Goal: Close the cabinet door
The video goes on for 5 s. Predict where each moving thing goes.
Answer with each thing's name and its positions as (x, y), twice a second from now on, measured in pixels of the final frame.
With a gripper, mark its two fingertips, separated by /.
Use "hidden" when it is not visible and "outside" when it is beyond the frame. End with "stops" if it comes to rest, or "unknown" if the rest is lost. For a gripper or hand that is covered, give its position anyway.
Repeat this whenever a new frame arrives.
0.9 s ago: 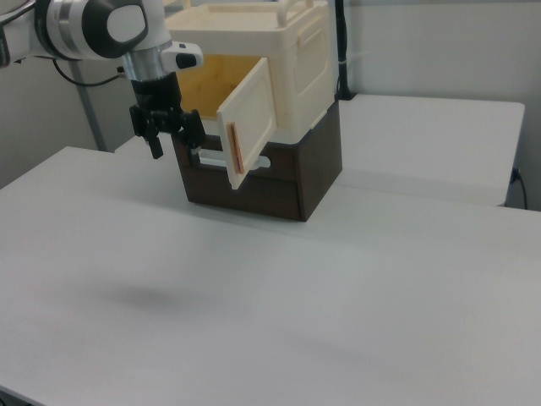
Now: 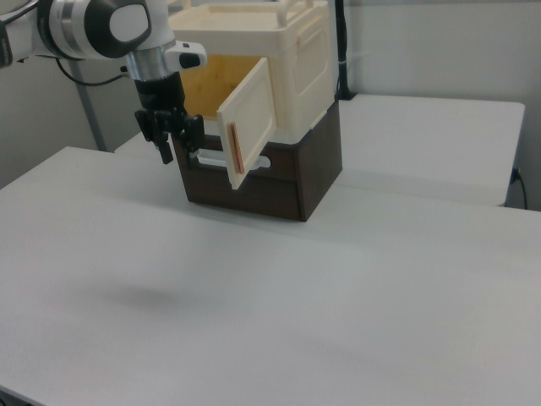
cream cabinet door with orange handle: (249, 121) (249, 121) (249, 121) (249, 121) (245, 120) (229, 117) (219, 105) (217, 94) (220, 91) stops
gripper: (194, 168)/(171, 163) (183, 153)/(182, 153) (193, 97)/(193, 97) (247, 83)/(247, 83) (263, 103)/(262, 103) (235, 101)/(235, 101) (215, 87)/(215, 87) (229, 80)/(229, 80) (236, 71)/(236, 70) (237, 71)/(237, 71) (223, 111)/(222, 111)

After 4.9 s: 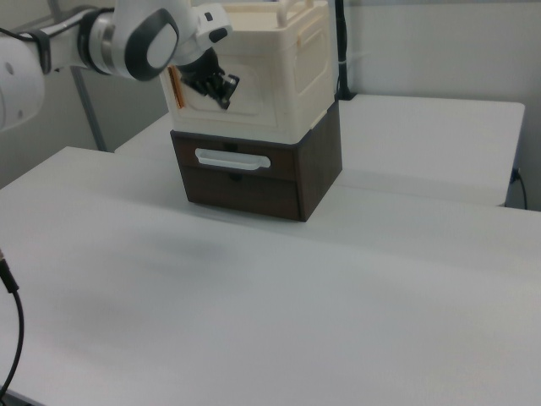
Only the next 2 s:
gripper: (227, 107)/(226, 107) (195, 141)/(195, 141) (170, 162)/(168, 162) (182, 166)/(151, 165) unknown

